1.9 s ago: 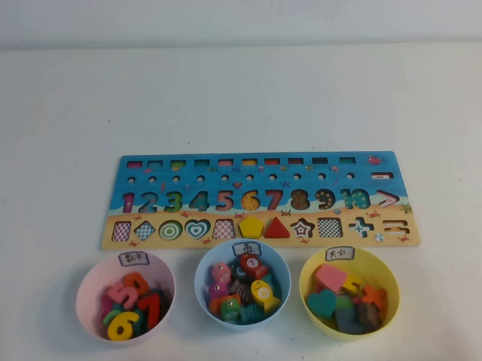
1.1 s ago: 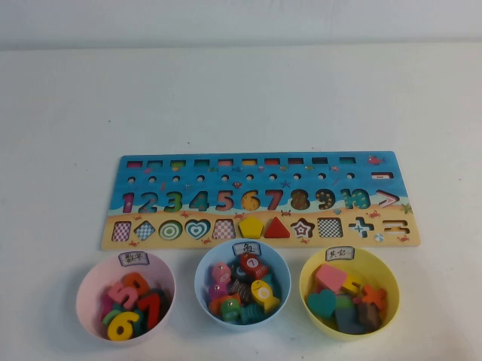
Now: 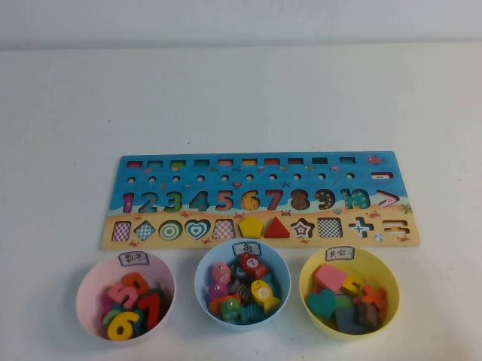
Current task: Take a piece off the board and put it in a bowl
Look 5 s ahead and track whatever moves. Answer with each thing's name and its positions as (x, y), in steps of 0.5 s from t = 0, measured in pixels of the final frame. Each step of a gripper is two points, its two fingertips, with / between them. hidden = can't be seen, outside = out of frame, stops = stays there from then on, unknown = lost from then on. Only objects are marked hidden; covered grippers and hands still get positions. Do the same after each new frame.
robot's left gripper: outside outside outside (88, 191)/(88, 191) (205, 165)/(205, 165) (243, 177)/(244, 177) (245, 196)/(245, 196) (245, 189)/(246, 216) (244, 202)/(245, 228) (250, 207)/(250, 233) (250, 208)/(250, 234)

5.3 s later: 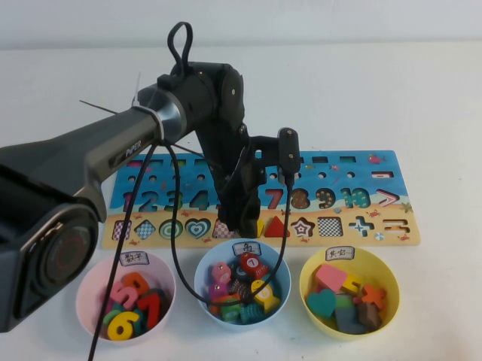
yellow pentagon block: (251, 227) (251, 226) (249, 226) (249, 226) (249, 226) (249, 225) (249, 218) (247, 193) hidden hidden hidden
robot's left gripper: (250, 210)/(250, 233) (249, 210)/(248, 233) (247, 201)/(247, 227) (245, 201)/(245, 227) (245, 207)/(245, 232) (245, 214)/(244, 230) (245, 212)/(245, 227) (244, 192)/(248, 208) (219, 142)/(233, 156) (174, 229)/(191, 246) (304, 268)/(323, 285)

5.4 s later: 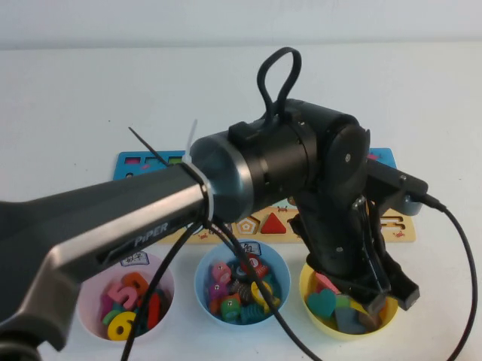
yellow pentagon block: (357, 302) (337, 297) (335, 303) stops
robot's left gripper: (352, 287)/(374, 302) (332, 284)/(352, 299) (328, 286)/(360, 310) (318, 251)/(321, 254) (208, 245)/(208, 245) (179, 286)/(179, 286) (120, 258)/(120, 259) outside outside stops

